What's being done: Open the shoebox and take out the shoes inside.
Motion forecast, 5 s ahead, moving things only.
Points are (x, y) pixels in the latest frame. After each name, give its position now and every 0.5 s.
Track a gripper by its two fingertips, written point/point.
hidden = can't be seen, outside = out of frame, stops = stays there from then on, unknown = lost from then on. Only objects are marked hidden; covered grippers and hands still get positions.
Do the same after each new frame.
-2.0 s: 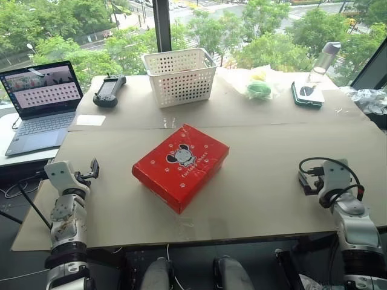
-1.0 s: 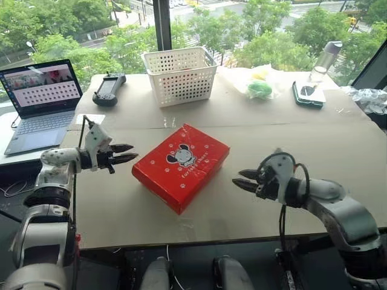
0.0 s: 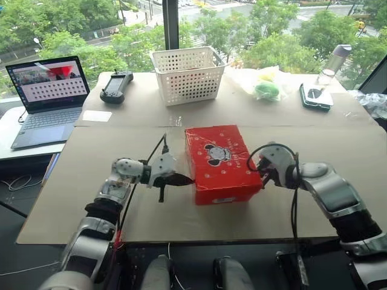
red shoebox: (222, 166) (224, 166) (221, 167) (219, 167) (215, 167) (213, 164) (207, 156) (194, 156) (185, 163) (186, 168) (186, 168)
left gripper: (193, 181)/(193, 182) (178, 176)/(178, 178) (144, 160)/(144, 162) (137, 155)/(137, 156) (137, 152)/(137, 153) (138, 151)/(138, 153) (140, 141)/(140, 143) (127, 134)/(127, 135) (114, 130)/(114, 132) (124, 139)/(124, 141) (149, 156)/(149, 158)
right gripper: (254, 186)/(249, 172) (256, 183)/(252, 171) (249, 171)/(247, 165) (245, 161)/(245, 158) (237, 169)/(237, 167) (235, 156)/(235, 154) (203, 99)/(203, 97) (208, 114)/(208, 112) (210, 128)/(210, 127) (211, 144)/(214, 139) (216, 158)/(226, 142)

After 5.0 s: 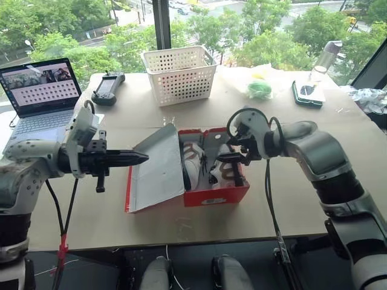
left gripper: (149, 156)/(149, 158) (162, 161)/(162, 163) (164, 160)/(164, 162) (166, 160)/(166, 162) (166, 159)/(166, 161) (166, 160)/(166, 162) (167, 159)/(167, 161) (167, 156)/(167, 158) (169, 157)/(169, 159) (172, 157)/(172, 159) (174, 158)/(174, 159)
right gripper: (216, 158)/(226, 142) (220, 156)/(230, 142) (226, 159)/(233, 141) (230, 177)/(225, 152) (230, 180)/(218, 160) (230, 184)/(215, 169) (229, 184)/(215, 172) (227, 182)/(213, 172) (229, 170)/(213, 163) (224, 181)/(209, 175) (229, 182)/(213, 175)

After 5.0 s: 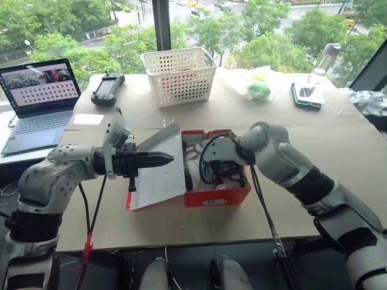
white sneaker with brown trim: (228, 171) (234, 172) (230, 169) (215, 151) (227, 124) (280, 117) (297, 139) (298, 138) (303, 140) stops
left gripper: (174, 158)/(174, 159) (174, 158)/(174, 159) (174, 157)/(174, 159) (174, 156)/(174, 158) (175, 156)/(175, 158) (174, 155)/(174, 157) (173, 155)/(173, 157) (173, 155)/(173, 157) (161, 146)/(161, 148) (164, 153)/(164, 155) (167, 156)/(167, 158)
right gripper: (229, 182)/(213, 175) (233, 183)/(220, 177) (226, 174)/(220, 171) (215, 139)/(211, 135) (229, 108)/(228, 105) (286, 111)/(283, 109) (290, 135)/(287, 130) (301, 97)/(309, 80) (218, 134)/(222, 129) (198, 155)/(201, 150) (203, 154)/(208, 149)

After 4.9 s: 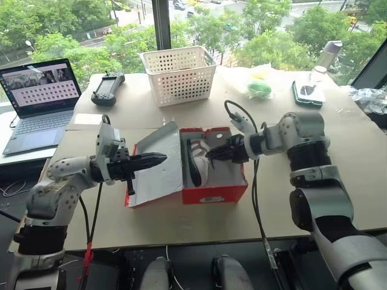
red shoebox: (185, 165) (184, 165) (184, 165) (188, 162) (191, 159) (196, 160) (192, 160) (189, 160) (189, 160) (193, 160) (193, 160)
white sneaker with brown trim: (198, 163) (198, 163) (203, 161) (208, 152) (211, 143) (255, 123) (297, 149) (312, 159) (310, 168) (313, 176) (314, 176)
left gripper: (167, 156)/(167, 158) (166, 156)/(166, 158) (166, 155)/(166, 157) (168, 154)/(168, 156) (169, 154)/(169, 156) (170, 153)/(170, 155) (171, 156)/(171, 158) (171, 157)/(171, 159) (171, 157)/(171, 159) (170, 155)/(170, 156) (159, 146)/(160, 148)
right gripper: (206, 156)/(209, 152) (195, 145)/(201, 138) (195, 161)/(206, 152) (198, 154)/(208, 144) (201, 146)/(209, 138) (243, 128)/(252, 121) (290, 158)/(296, 146) (306, 169)/(313, 154) (304, 173)/(313, 158) (314, 171)/(321, 159) (312, 159)/(321, 145)

